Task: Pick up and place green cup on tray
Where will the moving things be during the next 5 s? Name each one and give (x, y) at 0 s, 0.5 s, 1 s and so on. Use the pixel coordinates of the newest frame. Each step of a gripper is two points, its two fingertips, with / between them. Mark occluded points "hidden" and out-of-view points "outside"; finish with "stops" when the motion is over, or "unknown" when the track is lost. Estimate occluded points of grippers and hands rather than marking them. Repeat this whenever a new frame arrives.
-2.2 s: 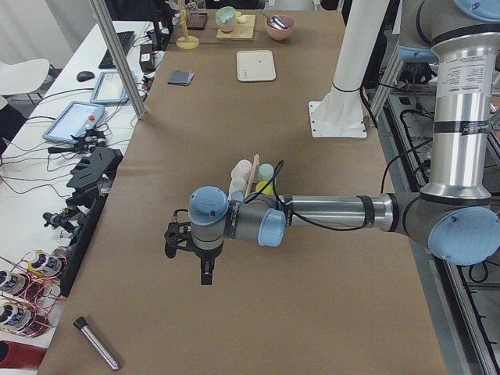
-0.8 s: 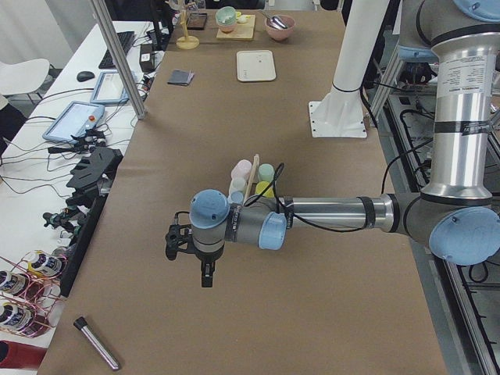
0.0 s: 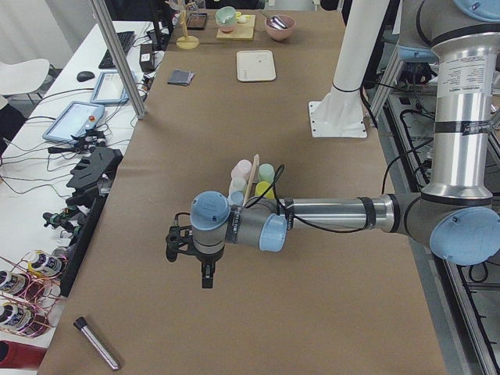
robot's left gripper: (208, 282)/(210, 253) (209, 279)/(211, 250) (218, 242)/(218, 215) (235, 188)/(237, 165) (245, 158)/(254, 141) (250, 152)/(267, 144) (263, 149)/(282, 149) (269, 150)/(288, 160) (270, 152)/(287, 168) (276, 158)/(291, 176) (282, 162)/(293, 181)
robot's right gripper: outside outside outside (244, 5)/outside (244, 13)/(247, 6) (245, 21)/(248, 14) (246, 26)/(248, 20) (247, 29)/(249, 23) (249, 35)/(251, 28) (250, 43)/(252, 36) (251, 47)/(253, 39)

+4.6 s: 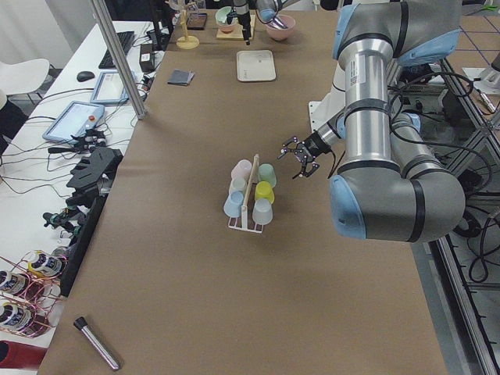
robot's left gripper: (278, 160)/(291, 178) (283, 163)/(293, 182) (282, 162)/(289, 181) (276, 164)/(282, 182) (269, 164)/(275, 181) (265, 167)/(270, 185) (262, 169)/(267, 186) (261, 171)/(265, 185) (259, 170)/(263, 183) (258, 168)/(261, 180) (258, 163)/(260, 176)
robot's right gripper: (250, 44)/(252, 37) (251, 47)/(253, 40) (251, 50)/(252, 44) (250, 52)/(252, 47) (250, 52)/(251, 48) stops

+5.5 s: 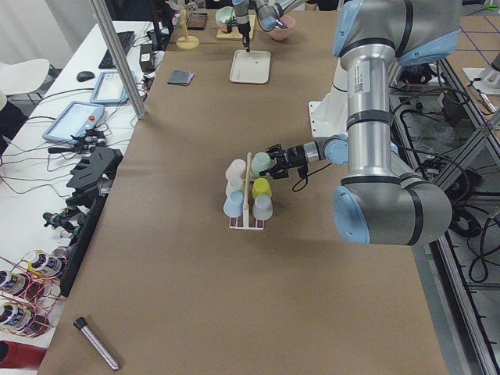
green cup: (260, 164) (259, 158) (258, 151) (256, 141) (254, 129) (252, 118) (251, 114) (250, 114) (246, 110) (243, 106) (241, 103)
cream tray: (250, 66) (247, 65) (244, 62) (242, 70) (240, 83) (238, 95) (241, 106) (246, 116) (248, 123) stops
robot's left gripper: (256, 161)/(259, 174) (256, 154)/(258, 167) (255, 148)/(258, 162) (250, 129)/(252, 144) (245, 112)/(247, 130) (245, 107)/(249, 124) (247, 110)/(254, 120) (246, 114)/(254, 117) (241, 108)/(249, 110) (231, 106)/(239, 106) (228, 102)/(237, 99)
robot's right gripper: (250, 51)/(250, 50) (248, 47)/(248, 47) (246, 42)/(246, 42) (245, 40)/(245, 39) (237, 51)/(237, 51) (234, 73)/(235, 73) (242, 86)/(242, 86) (245, 94)/(245, 93) (244, 97)/(244, 95) (241, 90)/(242, 84) (238, 72)/(239, 65)

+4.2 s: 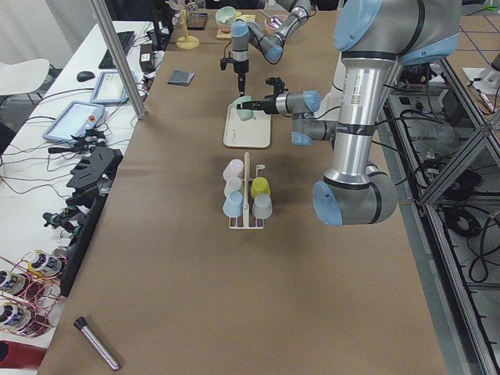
robot's left gripper: (237, 107)/(246, 108) (227, 105)/(236, 103) (230, 102)/(240, 98) (236, 108)/(246, 103) (238, 109)/(248, 104) (240, 113)/(250, 109) (241, 112)/(251, 107) stops
robot's right gripper: (243, 97)/(244, 93) (240, 83)/(241, 77) (239, 64)/(238, 57) (245, 38)/(243, 31) (244, 21)/(243, 15) (241, 12)/(240, 5) (241, 9)/(241, 2) (242, 6)/outside (243, 4)/outside stops

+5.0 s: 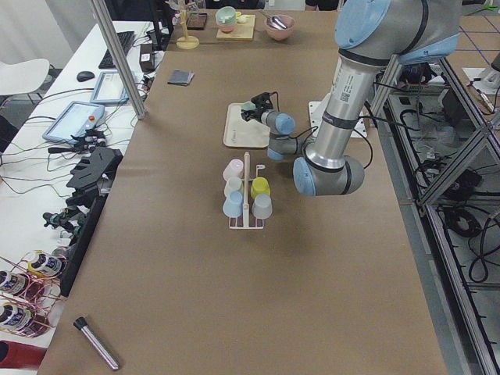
robot's left gripper: (243, 111)/(254, 106) (244, 113)/(256, 107) (243, 115)/(256, 108) (242, 107)/(257, 101) (224, 85)/(240, 79) (182, 66)/(198, 63) (151, 93)/(167, 91) (127, 167)/(142, 151) (152, 241)/(156, 214) (190, 281)/(187, 252) (205, 270)/(203, 241)

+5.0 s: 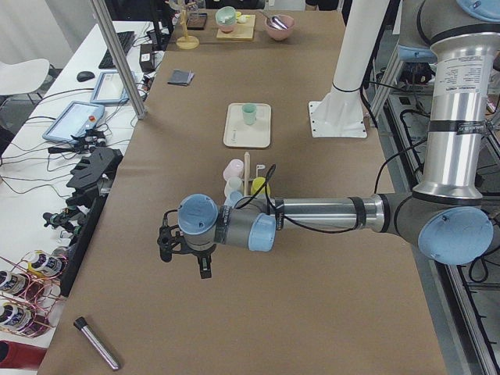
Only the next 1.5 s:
robot's left gripper: (207, 270)/(205, 241) (225, 270)/(222, 243) (228, 268)/(226, 242) (230, 262)/(226, 235)

